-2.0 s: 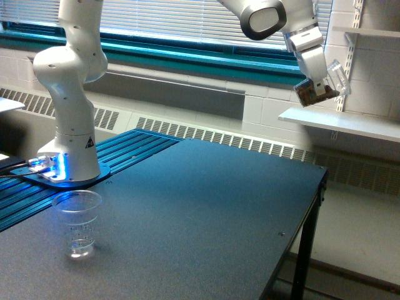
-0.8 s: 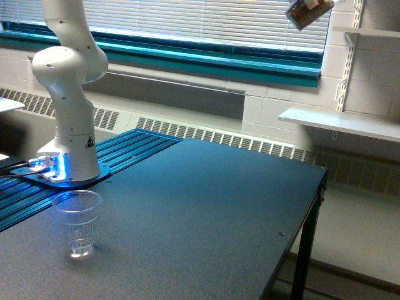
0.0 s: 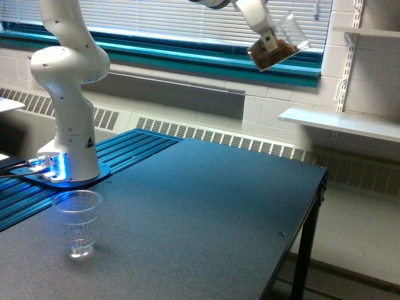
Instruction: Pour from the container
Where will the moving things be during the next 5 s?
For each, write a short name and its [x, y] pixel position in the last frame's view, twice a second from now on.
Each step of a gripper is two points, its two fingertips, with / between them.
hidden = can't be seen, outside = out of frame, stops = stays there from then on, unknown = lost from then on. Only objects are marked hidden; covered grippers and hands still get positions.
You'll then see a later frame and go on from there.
clear pouring container: [278, 43] [251, 51] [214, 64] [186, 77] [158, 90] [129, 101] [104, 110] [88, 119] [72, 129] [65, 141] [71, 150]
brown almonds: [271, 54] [242, 62] [206, 76] [178, 87] [150, 98] [123, 108] [100, 116] [84, 124] [69, 133] [62, 142] [67, 150]
gripper: [273, 50]/[274, 51] [245, 58]/[246, 58] [206, 73]/[208, 73] [180, 92]/[182, 92] [157, 104]/[160, 103] [120, 106]/[123, 106] [96, 117]/[100, 117] [80, 123]/[84, 123] [67, 132]/[71, 132] [60, 141]/[64, 140] [65, 148]/[69, 148]

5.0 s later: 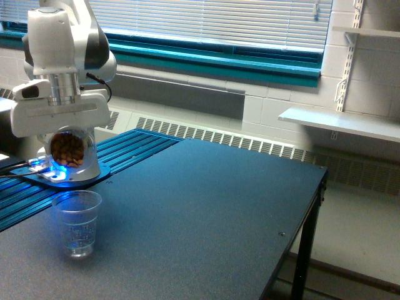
clear pouring container: [71, 150] [70, 157] [72, 162] [72, 166] [73, 170] [79, 174] [79, 175] [78, 178] stops
brown almonds: [67, 150] [67, 157] [69, 163] [69, 168] [70, 171] [76, 176] [76, 177] [76, 180] [77, 182] stops
gripper: [65, 148]/[69, 148] [62, 154]/[66, 153] [67, 159]/[71, 159] [66, 162]/[70, 162] [67, 166]/[70, 165] [72, 169]/[76, 168] [72, 170]/[75, 169] [71, 172]/[75, 172] stops

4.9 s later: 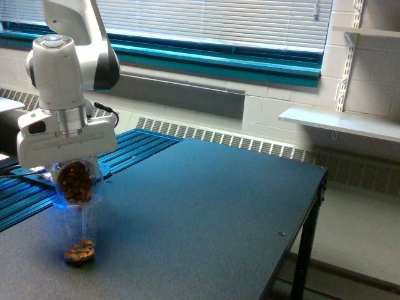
gripper: [71, 174]/[75, 173] [70, 174]/[74, 173] [71, 173]/[74, 173] [71, 173]/[74, 172] [68, 173]/[72, 172] [64, 172]/[68, 171] [62, 170]/[66, 170] [66, 171]/[70, 170] stops

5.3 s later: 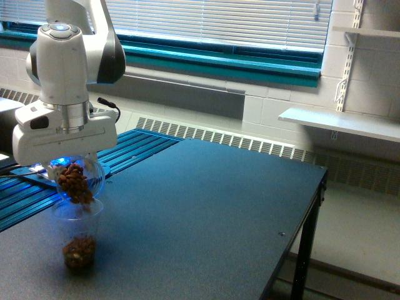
clear pouring container: [79, 178] [78, 178] [75, 179] [73, 180] [77, 180] [82, 179] [78, 179] [75, 178] [70, 180] [70, 182] [71, 183]
brown almonds: [75, 186] [78, 238] [79, 251] [79, 250] stops
gripper: [67, 170]/[71, 170] [67, 170]/[70, 170] [63, 170]/[67, 170] [61, 172]/[65, 171] [64, 172]/[68, 171] [68, 171]/[72, 171] [69, 171]/[73, 170] [62, 169]/[66, 169] [56, 171]/[60, 170] stops

